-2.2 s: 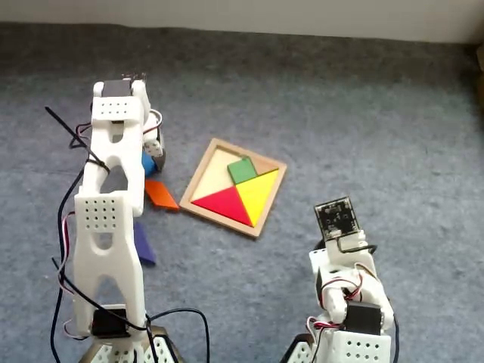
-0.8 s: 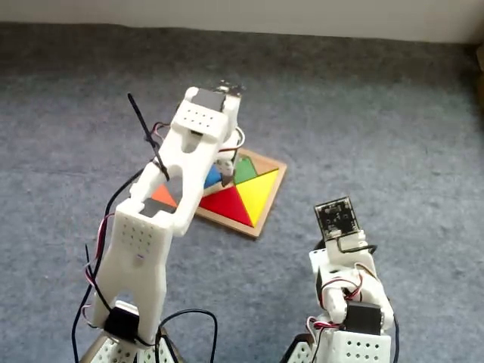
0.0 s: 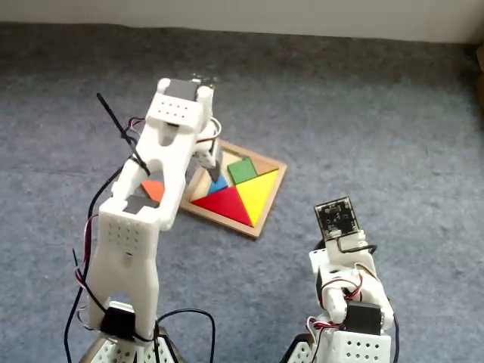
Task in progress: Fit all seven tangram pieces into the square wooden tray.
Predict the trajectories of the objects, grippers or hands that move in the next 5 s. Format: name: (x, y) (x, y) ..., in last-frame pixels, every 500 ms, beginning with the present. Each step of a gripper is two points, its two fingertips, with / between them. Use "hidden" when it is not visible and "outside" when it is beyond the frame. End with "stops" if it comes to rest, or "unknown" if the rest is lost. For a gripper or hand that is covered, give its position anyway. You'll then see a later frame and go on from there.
orange parallelogram: (159, 194) (159, 194) (159, 194) (159, 194) (159, 194) (159, 194) (156, 194) (152, 195) (149, 193) (147, 190) (145, 187)
left gripper: (182, 171)/(216, 181) (189, 181)/(200, 185) (195, 176)/(205, 180) (200, 171)/(210, 175) (172, 188)/(183, 192) (150, 201)/(174, 205) (141, 199)/(172, 204) (137, 194)/(164, 198) (134, 191)/(160, 194) (133, 188)/(158, 192) (132, 186)/(157, 190)

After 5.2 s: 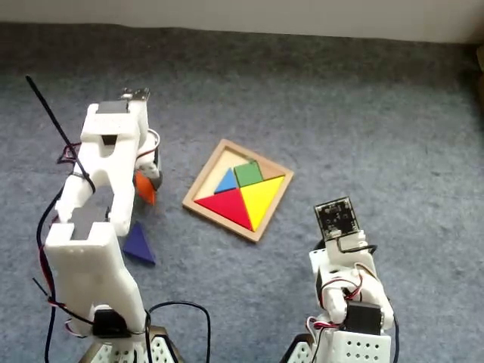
small blue triangle: (226, 182) (226, 182) hidden hidden hidden hidden hidden (218, 178) stops
orange parallelogram: (144, 185) (196, 192) (212, 198) (212, 195) (210, 190) (207, 188) (203, 187) (199, 187) (195, 186) (197, 184) (202, 180)
square wooden tray: (238, 189) (238, 189) (238, 189) (238, 189) (238, 189) (238, 189) (238, 189) (237, 188) (235, 188) (231, 186) (229, 184)
left gripper: (132, 185)/(156, 189) (186, 186)/(210, 196) (204, 191)/(234, 205) (205, 190)/(236, 204) (203, 186)/(231, 198) (199, 183)/(224, 193) (193, 181)/(216, 191) (190, 180)/(209, 189) (188, 180)/(206, 189) (192, 175)/(209, 183) (197, 172)/(221, 180)

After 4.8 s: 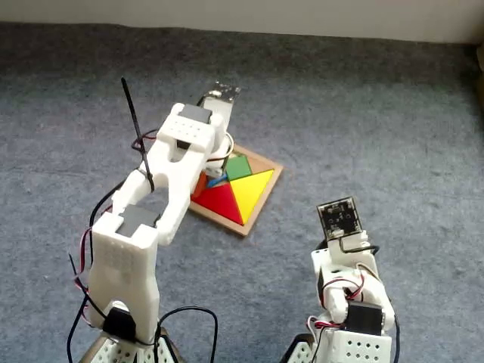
left gripper: (197, 171)/(214, 178) (197, 172)/(231, 185) (188, 171)/(219, 180) (172, 165)/(204, 173) (162, 161)/(195, 169) (161, 163)/(194, 171) (163, 167)/(196, 176) (160, 178)/(195, 185) (141, 211)/(178, 215) (121, 244)/(160, 245) (121, 246)/(157, 244)

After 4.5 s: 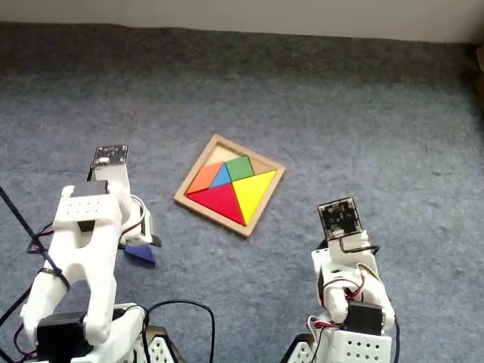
left gripper: (121, 244)/(160, 245) (121, 246)/(157, 244) (121, 247)/(155, 244) (121, 247)/(155, 244) (123, 247)/(156, 244) (126, 247)/(157, 246) (129, 232)/(155, 233) (130, 224)/(153, 228) (125, 235)/(164, 240) stops

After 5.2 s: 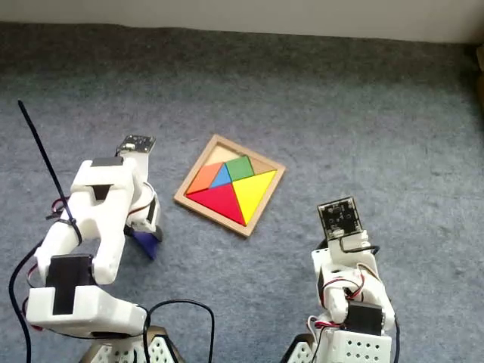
purple triangle: (147, 240) (152, 230) (167, 212) (186, 181) (198, 167) (203, 159) (211, 158) (222, 169) (222, 169) (222, 169) hidden
left gripper: (129, 232)/(160, 239) (135, 220)/(166, 229) (152, 201)/(181, 212) (175, 169)/(199, 183) (190, 157)/(211, 173) (197, 148)/(212, 168) (205, 143)/(216, 165) (214, 144)/(225, 166) (213, 146)/(219, 156) (219, 161)/(224, 170) (221, 170)/(226, 178)

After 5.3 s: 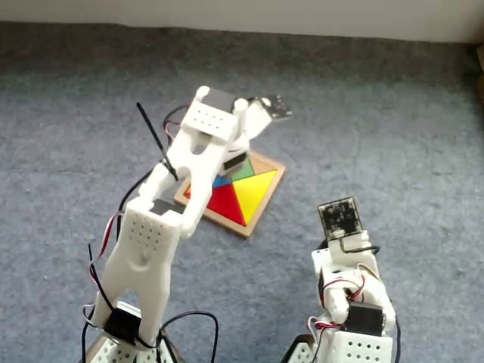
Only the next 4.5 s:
left gripper: (218, 166)/(223, 174) (221, 159)/(226, 167) (228, 154)/(233, 162) (238, 137)/(245, 144) (215, 167)/(223, 174) (174, 201)/(184, 207) (136, 230)/(146, 233) (135, 256)/(145, 258) (139, 266)/(150, 269) (140, 275)/(150, 277)
right gripper: (319, 248)/(327, 245) (319, 248)/(327, 245) (319, 248)/(327, 245) (319, 248)/(327, 245) (313, 248)/(322, 246) (306, 242)/(318, 243) (304, 248)/(316, 249) (300, 258)/(312, 258) stops

